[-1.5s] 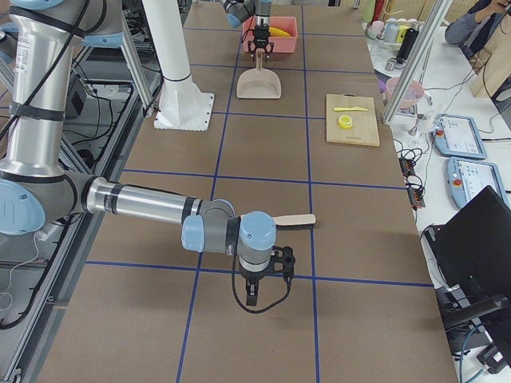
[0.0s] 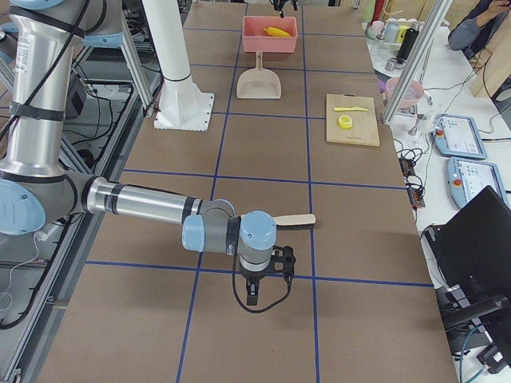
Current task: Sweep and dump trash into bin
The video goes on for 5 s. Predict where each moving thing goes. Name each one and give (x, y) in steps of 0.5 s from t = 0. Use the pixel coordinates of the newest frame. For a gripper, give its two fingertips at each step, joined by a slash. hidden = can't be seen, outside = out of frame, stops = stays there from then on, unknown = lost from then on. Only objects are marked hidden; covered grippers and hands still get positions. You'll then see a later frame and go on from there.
robot's left gripper: (298, 6)/(287, 14) outside outside outside outside outside stops

